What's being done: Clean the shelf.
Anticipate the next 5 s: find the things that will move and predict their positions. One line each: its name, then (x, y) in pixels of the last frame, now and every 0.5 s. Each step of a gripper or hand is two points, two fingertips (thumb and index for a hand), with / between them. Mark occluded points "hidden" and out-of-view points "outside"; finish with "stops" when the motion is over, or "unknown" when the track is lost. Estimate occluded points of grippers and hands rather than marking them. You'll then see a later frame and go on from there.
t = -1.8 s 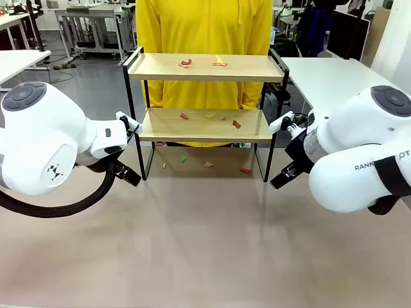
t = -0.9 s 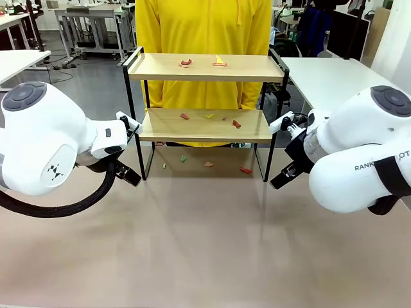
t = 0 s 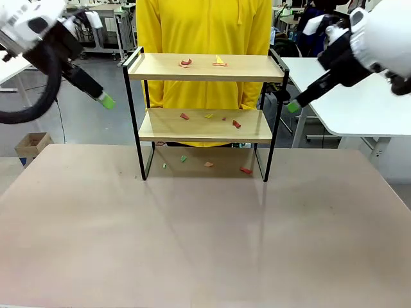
robot's left gripper: (110, 106)/(99, 96) (84, 108)/(94, 96) (84, 107)/(95, 95) (87, 97)/(96, 89) (84, 96)/(96, 89) (75, 107)/(86, 94) (74, 111)/(81, 98) (75, 110)/(82, 97) (73, 106)/(80, 94) stops
robot's right gripper: (309, 97)/(292, 108) (335, 104)/(336, 118) (336, 108)/(336, 123) (335, 101)/(337, 114) (339, 101)/(343, 112) (344, 107)/(348, 120) (352, 102)/(355, 116) (354, 100)/(357, 114) stops

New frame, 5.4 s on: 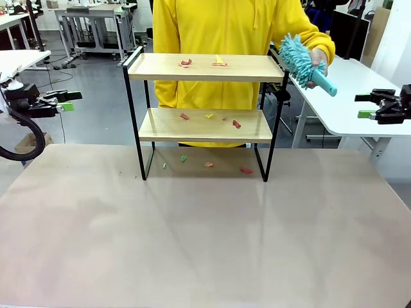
turquoise microfiber duster: (304, 63) (305, 61) (301, 60) (297, 60) stops
human hand on the right: (315, 64)/(310, 86) (317, 62)/(311, 83) (311, 60)/(307, 82) (308, 60)/(303, 82) stops
robot's right gripper: (355, 100)/(358, 113) (355, 100)/(358, 113) (355, 100)/(358, 113) (372, 82)/(374, 94) (380, 43)/(373, 46) (348, 42)/(329, 44) (349, 43)/(331, 45) (338, 57)/(315, 60) (328, 70)/(301, 73) (321, 85)/(305, 87) (324, 82)/(308, 84)

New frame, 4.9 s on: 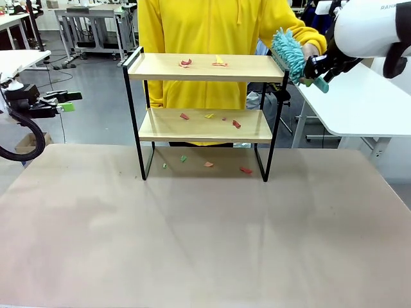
turquoise microfiber duster: (296, 58) (298, 60) (300, 67) (300, 69) (300, 69) (310, 76) (316, 117) (322, 159) (322, 188) (320, 192) (320, 191)
human hand on the right: (308, 60)/(302, 81) (311, 61)/(305, 83) (303, 74)/(300, 95) (266, 119)/(270, 128) outside outside outside outside outside outside (223, 86)/(228, 92)
robot's right gripper: (317, 83)/(313, 84) (320, 84)/(316, 84) (319, 86)/(315, 86) (321, 88)/(316, 89) (321, 88)/(317, 89) (333, 91)/(329, 92) (406, 98)/(402, 100) outside (388, 152)/(392, 155) stops

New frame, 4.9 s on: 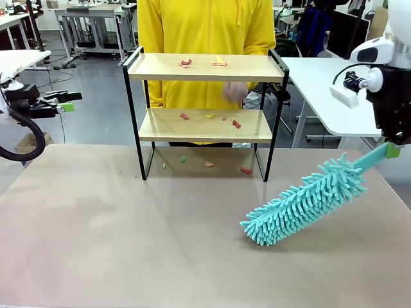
turquoise microfiber duster: (320, 191) (320, 191) (320, 191) (320, 191) (320, 191) (320, 191) (317, 191) (261, 146) (202, 87) (177, 58) (170, 55)
human hand on the right: (224, 95)/(230, 101) (219, 53)/(222, 58) (219, 49)/(223, 52) (217, 49)/(220, 53) (214, 45)/(218, 47) (213, 45)/(218, 46) (213, 42)/(218, 44) (213, 50)/(217, 54) (213, 49)/(217, 53) (213, 46)/(218, 49) outside
robot's right gripper: (387, 153)/(391, 156) (387, 153)/(391, 156) (387, 153)/(391, 156) (387, 153)/(391, 156) (387, 153)/(391, 156) (387, 153)/(391, 156) (384, 152)/(387, 155) (334, 124)/(335, 127) (258, 92)/(255, 95) (229, 76)/(224, 78) (223, 74)/(218, 76)

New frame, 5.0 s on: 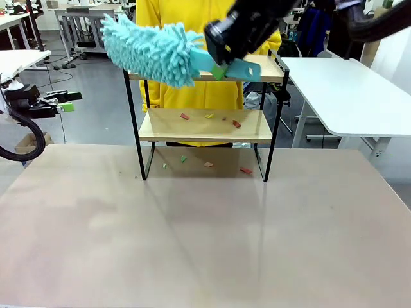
turquoise microfiber duster: (170, 55) (164, 32) (158, 40) (138, 36) (145, 53) (148, 56) (169, 56) (237, 55) (281, 58) (271, 45) (254, 58)
red paper scrap: hidden (186, 62) (186, 62) (186, 62) (186, 62) hidden hidden hidden (286, 136) (275, 193) (275, 193)
orange paper scrap: hidden (184, 65) (184, 65) (184, 65) (184, 65) (184, 65) (195, 66) (254, 77) (277, 132) (249, 168) (249, 168)
yellow paper scrap: hidden (219, 60) (219, 60) (219, 60) (219, 60) (219, 60) (219, 60) hidden (280, 132) (271, 174) (271, 174)
orange paper scrap: hidden (220, 64) (220, 64) (220, 64) (220, 64) (220, 64) (226, 64) (249, 64) hidden (280, 171) (280, 171)
robot's right gripper: (223, 74)/(218, 76) (176, 24)/(169, 24) (161, 54)/(154, 54) (137, 48)/(131, 47) (143, 68)/(137, 67) (144, 73)/(138, 72) (167, 72)/(162, 71) (247, 77)/(241, 75) (303, 70)/(297, 69) (294, 71)/(287, 70) (268, 41)/(262, 39)

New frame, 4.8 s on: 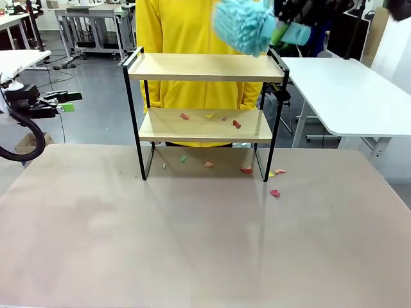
turquoise microfiber duster: (254, 27) (254, 104) (278, 179) (323, 227) (337, 234) stops
robot's right gripper: (279, 41)/(273, 39) (277, 83)/(273, 81) (370, 177)/(369, 178) outside outside stops

